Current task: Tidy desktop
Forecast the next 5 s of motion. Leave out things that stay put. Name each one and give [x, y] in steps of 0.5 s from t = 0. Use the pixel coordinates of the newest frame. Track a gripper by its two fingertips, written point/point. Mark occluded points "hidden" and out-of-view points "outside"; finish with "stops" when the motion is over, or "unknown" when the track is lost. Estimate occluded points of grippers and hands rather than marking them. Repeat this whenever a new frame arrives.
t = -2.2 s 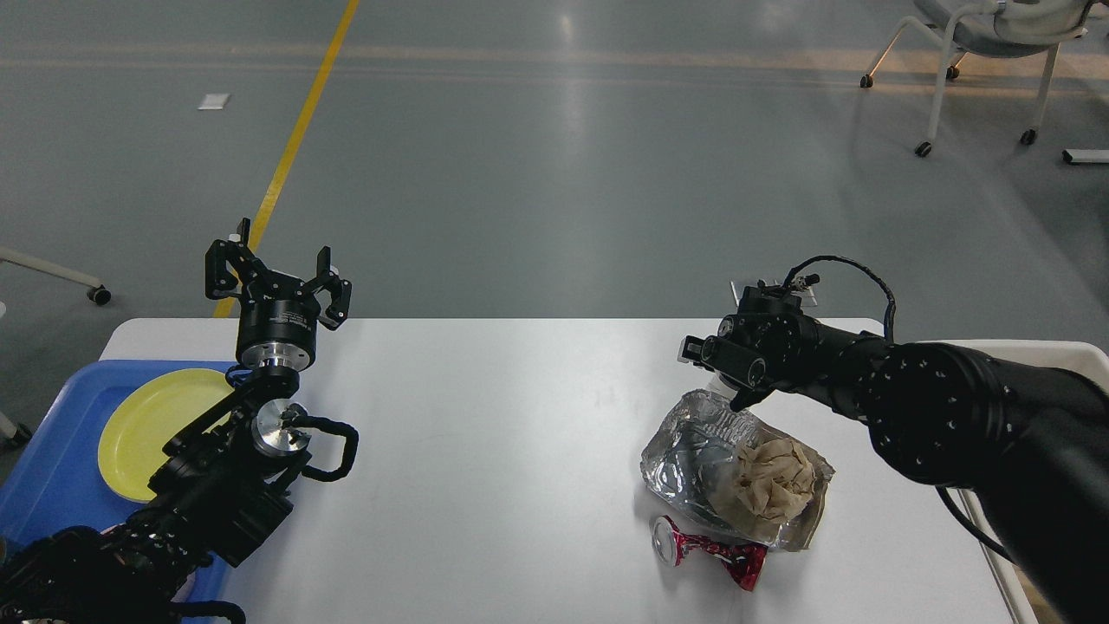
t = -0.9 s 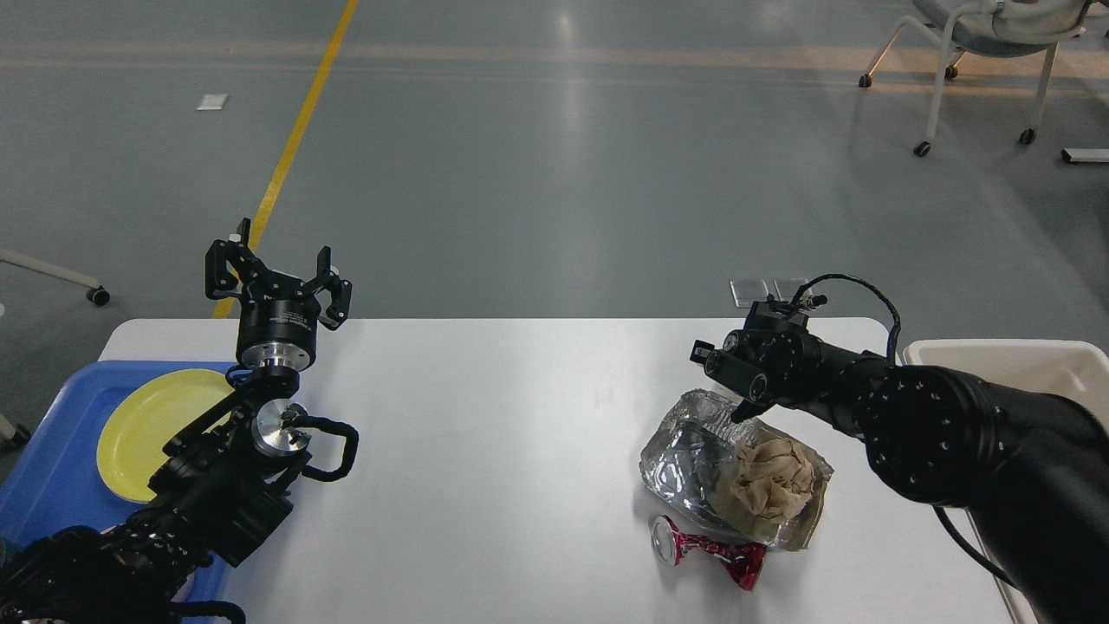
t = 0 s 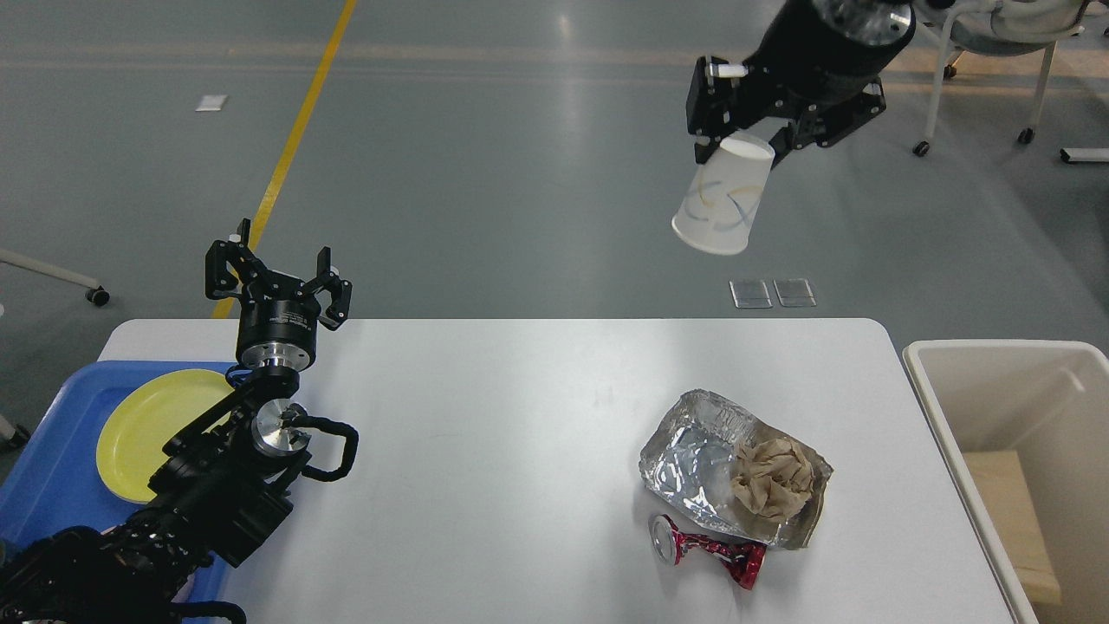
white paper cup: [723, 196] [738, 122] [984, 346] hidden hidden [958, 430] [958, 430] [958, 430] [958, 430] hidden hidden
robot's right gripper: [711, 172]/[771, 174] [724, 75]/[784, 83] [982, 330]/[1051, 332] [1027, 420]/outside [903, 344]/[995, 352] [680, 205]/[785, 211] [685, 276]/[787, 271] [784, 433]/[874, 435] [801, 493]/[883, 499] [797, 509]/[870, 517] [794, 512]/[846, 520]

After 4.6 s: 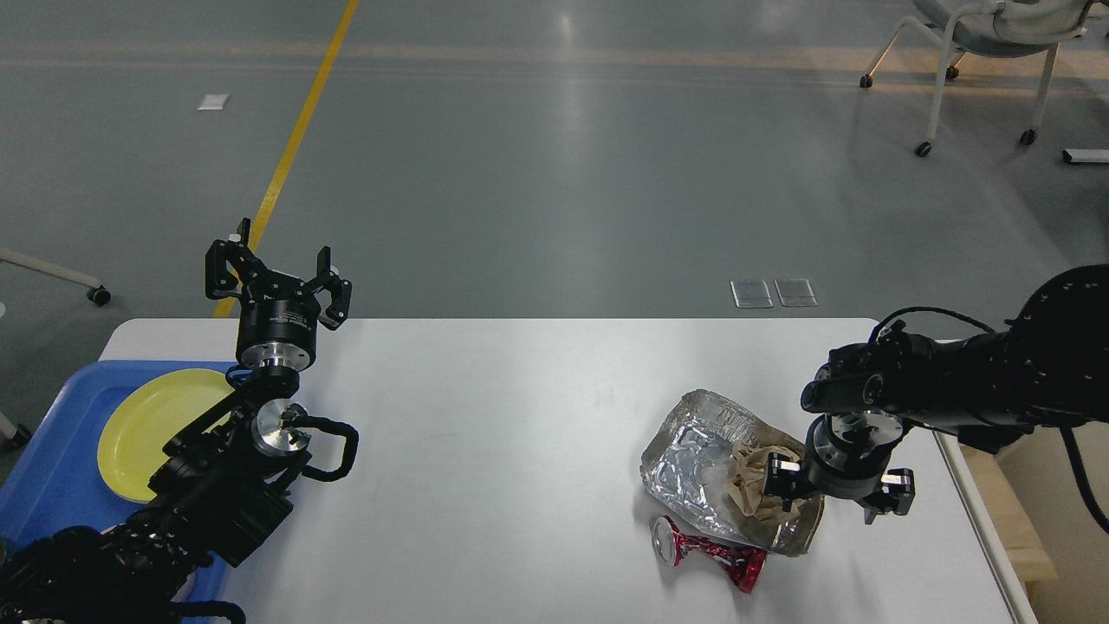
aluminium foil tray: [731, 473] [729, 472] [740, 483] [732, 474] [696, 455] [663, 424] [624, 339] [595, 232] [762, 260] [892, 351] [1018, 405]
crumpled brown paper: [768, 484] [764, 475] [769, 473] [760, 468] [688, 452] [615, 418] [570, 330] [536, 222] [712, 244] [847, 338] [983, 404]
robot's right gripper: [794, 507]/[865, 516] [795, 515]/[845, 522] [827, 524]/[827, 524] [819, 511]/[819, 511] [797, 470]/[797, 470] [764, 429]/[764, 429] [740, 340]/[740, 340] [720, 254]/[720, 254] [870, 296]/[870, 296] [995, 399]/[995, 399] outside

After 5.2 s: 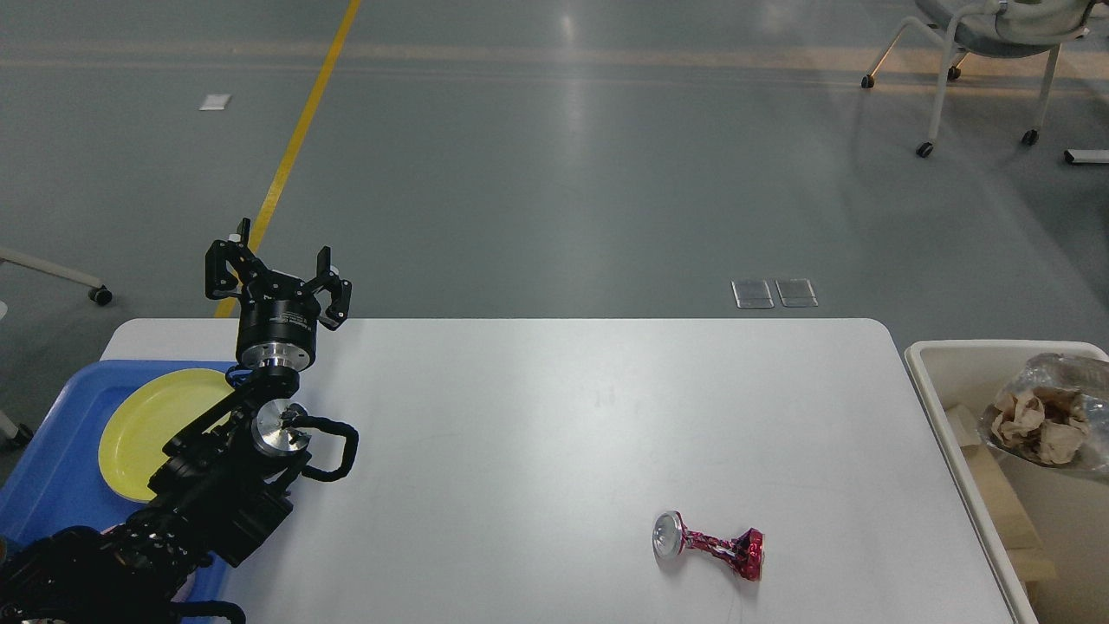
aluminium foil tray: [1067, 416] [1062, 445] [1035, 494] [1029, 503] stops
crumpled brown paper: [1040, 423] [1030, 442] [992, 470] [986, 474] stops
crushed red can: [709, 544] [708, 543] [709, 544] [709, 544] [709, 544] [709, 544] [709, 544] [709, 545] [710, 549] [709, 532] [701, 389]
robot's right gripper: outside outside [988, 366]/[1059, 424] [789, 288]/[877, 320] [625, 317]/[727, 324] [680, 425]/[762, 424] [688, 504]/[760, 501] [738, 548]/[791, 541] [765, 573]/[766, 573] [759, 570]/[759, 570] [771, 436]/[771, 436]

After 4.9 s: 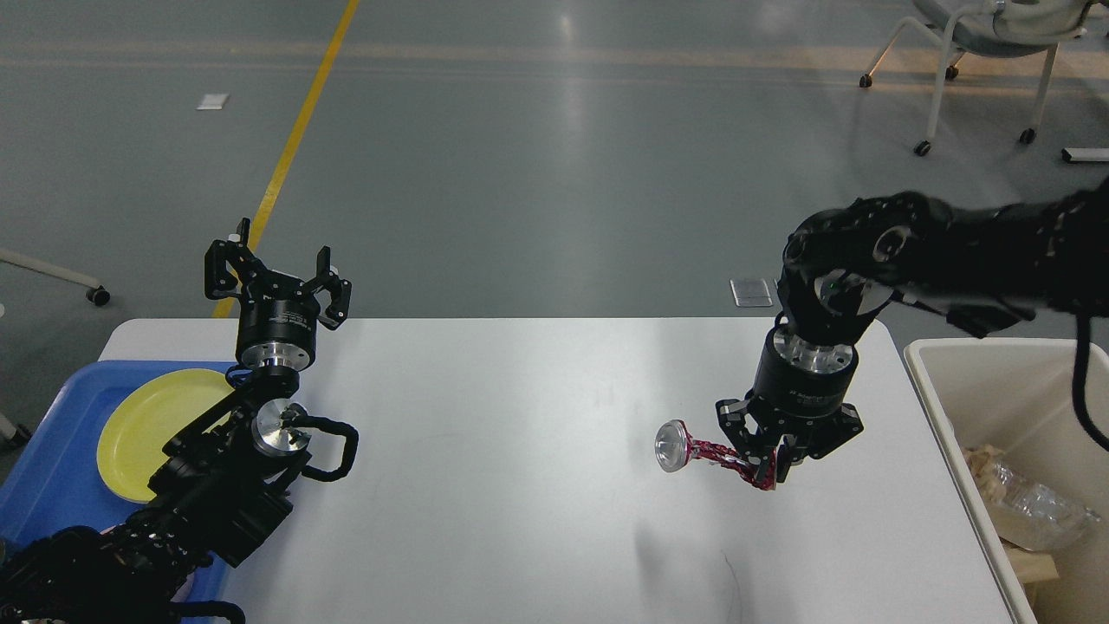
crushed red can: [716, 454] [672, 227] [710, 184] [961, 366] [1038, 430] [978, 481] hidden hidden hidden hidden hidden
robot's right gripper: [772, 482]/[772, 482] [725, 232]/[725, 232] [791, 223]/[791, 223] [1023, 400]/[1023, 400] [1095, 434]/outside [1032, 407]/outside [761, 292]/[856, 297] [530, 174]/[646, 185] outside/[568, 29] [570, 31]/[601, 113] [596, 139]/[623, 210]

